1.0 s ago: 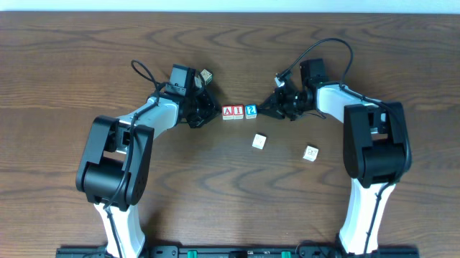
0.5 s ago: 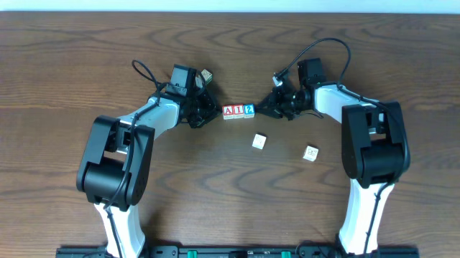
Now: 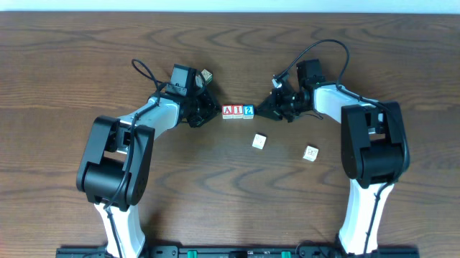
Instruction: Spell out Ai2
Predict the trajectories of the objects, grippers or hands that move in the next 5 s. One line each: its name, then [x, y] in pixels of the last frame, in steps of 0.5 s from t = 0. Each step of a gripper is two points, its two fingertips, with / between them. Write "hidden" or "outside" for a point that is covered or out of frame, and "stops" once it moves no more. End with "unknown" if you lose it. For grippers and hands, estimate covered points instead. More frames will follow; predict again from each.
robot's left gripper: [220, 108]/[221, 108] [220, 108]/[221, 108] [218, 107]/[219, 107] [217, 107]/[217, 106] [216, 107]/[217, 106] [207, 105]/[207, 104] [173, 107]/[191, 106] [147, 157]/[183, 154] [115, 165]/[153, 155] [98, 179]/[135, 170] [109, 183]/[143, 174]
robot's right gripper: [255, 111]/[255, 111] [255, 113]/[255, 113] [255, 114]/[255, 114] [253, 115]/[253, 115] [259, 113]/[259, 113] [282, 106]/[282, 106] [322, 133]/[360, 127] [333, 166]/[378, 156] stops

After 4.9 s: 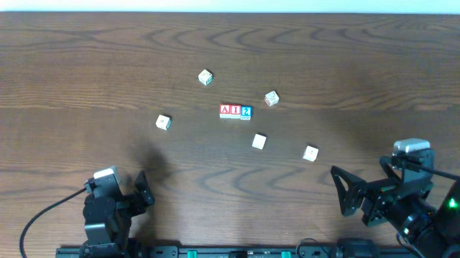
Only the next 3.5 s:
robot's right gripper: [333, 168]/[378, 158] [333, 168]/[378, 158] [333, 168]/[378, 158] [334, 168]/[378, 158] [341, 164]/[391, 147] [319, 182]/[358, 168] [312, 188]/[347, 174] [312, 188]/[347, 174]

